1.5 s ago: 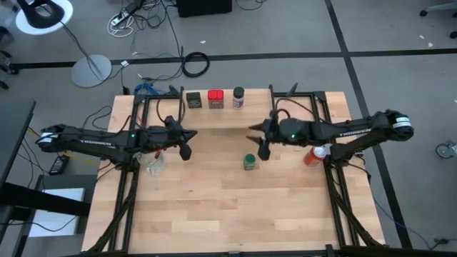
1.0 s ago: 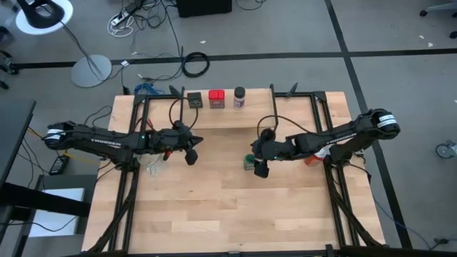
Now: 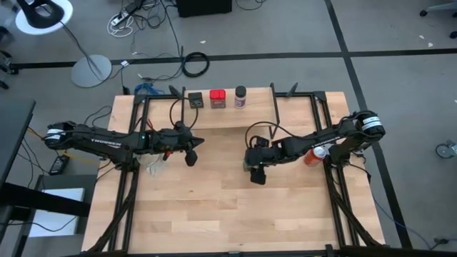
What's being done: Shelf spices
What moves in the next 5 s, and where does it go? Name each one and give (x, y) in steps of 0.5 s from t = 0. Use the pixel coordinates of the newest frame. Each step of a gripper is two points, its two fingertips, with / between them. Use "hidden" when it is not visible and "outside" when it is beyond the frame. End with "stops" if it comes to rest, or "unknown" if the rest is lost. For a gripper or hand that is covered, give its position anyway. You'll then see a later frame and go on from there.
green-lidded spice jar: (248, 163) hidden hidden hidden (257, 98) stops
robot's left gripper: (205, 141)/(205, 141) (205, 141)/(205, 141) (205, 141)/(205, 141) (190, 132)/(190, 132) (187, 132)/(187, 132) stops
robot's right gripper: (248, 170)/(250, 157) (247, 169)/(248, 160) (243, 155)/(244, 145) (257, 123)/(259, 113) (260, 105)/(262, 96) (258, 99)/(260, 90) stops

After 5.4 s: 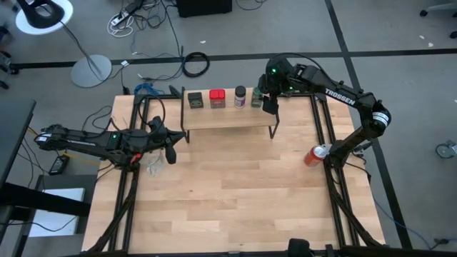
robot's left gripper: (187, 134)/(187, 134) (187, 134)/(187, 134) (187, 134)/(187, 134) (171, 123)/(171, 123) (159, 125)/(159, 125) (165, 129)/(165, 129) (176, 139)/(176, 139) (177, 142)/(177, 142) (181, 146)/(181, 146) (181, 148)/(181, 148) (182, 156)/(182, 157)
robot's right gripper: (260, 100)/(262, 90) (260, 100)/(263, 90) (264, 101)/(267, 90) (287, 109)/(290, 98) (302, 125)/(302, 125) (287, 142)/(287, 142) (282, 146)/(282, 146) (282, 141)/(282, 141) (283, 145)/(283, 145) stops

